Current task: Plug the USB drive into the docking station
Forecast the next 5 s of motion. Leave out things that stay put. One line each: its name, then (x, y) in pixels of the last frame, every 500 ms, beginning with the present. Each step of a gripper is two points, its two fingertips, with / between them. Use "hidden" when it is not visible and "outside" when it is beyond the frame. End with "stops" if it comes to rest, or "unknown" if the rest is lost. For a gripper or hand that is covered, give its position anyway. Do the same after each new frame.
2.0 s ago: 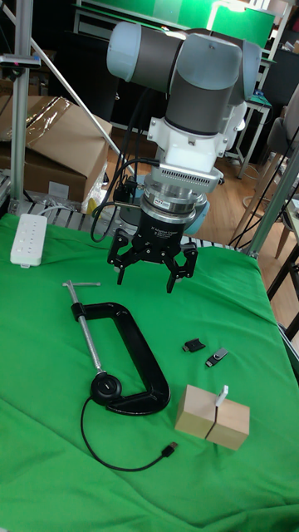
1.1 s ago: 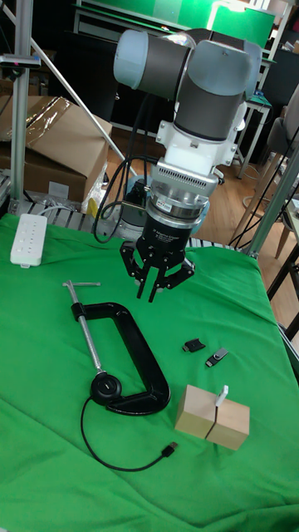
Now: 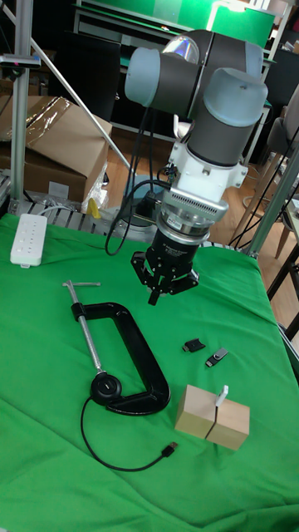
black two-finger gripper: (150, 303)/(154, 305) (149, 305)/(153, 307) (150, 307)/(154, 308) (157, 311)/(160, 313) (176, 331)/(180, 333) (183, 336)/(187, 338) (195, 343)/(199, 345) (210, 356)/(219, 360) (214, 364)/(232, 370) (219, 371)/(246, 380) (210, 377)/(235, 386)

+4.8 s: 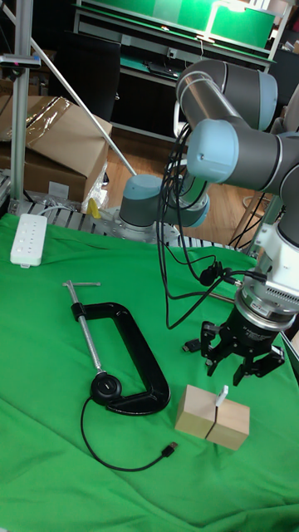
black two-finger gripper: (209, 375)/(235, 385) (211, 380)/(235, 389) (212, 383)/(235, 391) (211, 382)/(233, 391) (211, 387)/(232, 396) (211, 391)/(230, 399) (211, 395)/(229, 402) (212, 396)/(229, 403) (211, 398)/(227, 405) (211, 399)/(225, 405) (212, 400)/(224, 405)

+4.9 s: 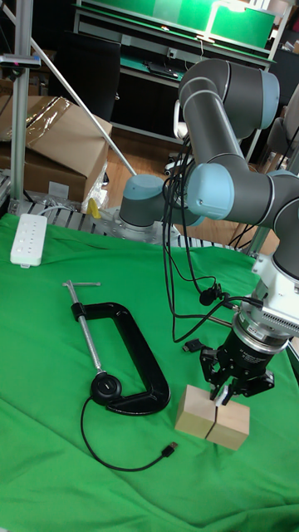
white USB drive: (221, 397) (221, 397) (222, 397) (223, 395) (227, 387) (230, 379) (217, 370) (200, 363) (168, 360) (137, 358) (126, 358)
black two-finger gripper: (212, 400)/(224, 405) (213, 400)/(223, 405) (214, 401)/(224, 404) (216, 399)/(225, 403) (220, 391)/(229, 394) (224, 382)/(233, 386) (211, 374)/(220, 377) (195, 367)/(203, 369) (163, 365)/(172, 365) (132, 364)/(140, 362) (120, 364)/(129, 362)

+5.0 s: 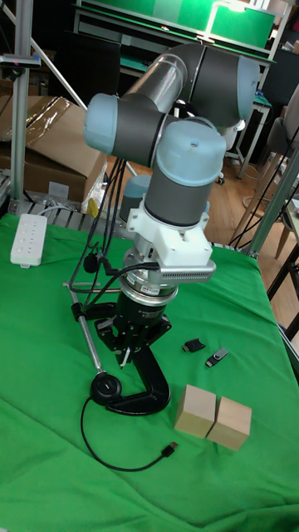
white USB drive: (126, 358) (119, 366) (112, 374) (113, 377) (112, 374) (111, 370) (111, 372) (111, 375) (111, 378) stops
black two-finger gripper: (120, 364)/(129, 362) (113, 372)/(122, 370) (107, 380)/(115, 377) (108, 383)/(116, 379) (107, 380)/(115, 377) (106, 376)/(114, 373) (106, 378)/(114, 375) (106, 381)/(114, 378) (106, 384)/(114, 381) stops

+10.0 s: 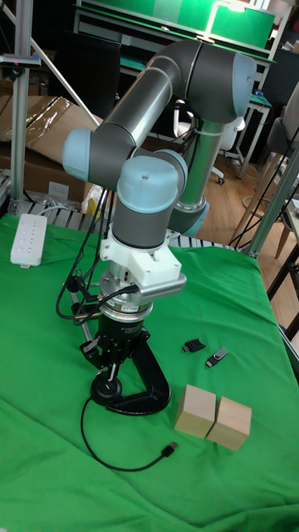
white USB drive: (112, 374) (112, 376) (112, 377) (112, 378) (111, 378) (111, 377) (110, 376) (110, 374) (110, 375) (109, 376) (113, 382)
black two-finger gripper: (107, 379)/(115, 376) (107, 381)/(115, 378) (107, 383)/(115, 380) (106, 383)/(115, 380) (106, 384)/(115, 381) (106, 383)/(114, 380) (105, 381)/(114, 379) (105, 380)/(113, 377) (105, 381)/(112, 377) (106, 383)/(110, 376) (115, 388)/(112, 382)

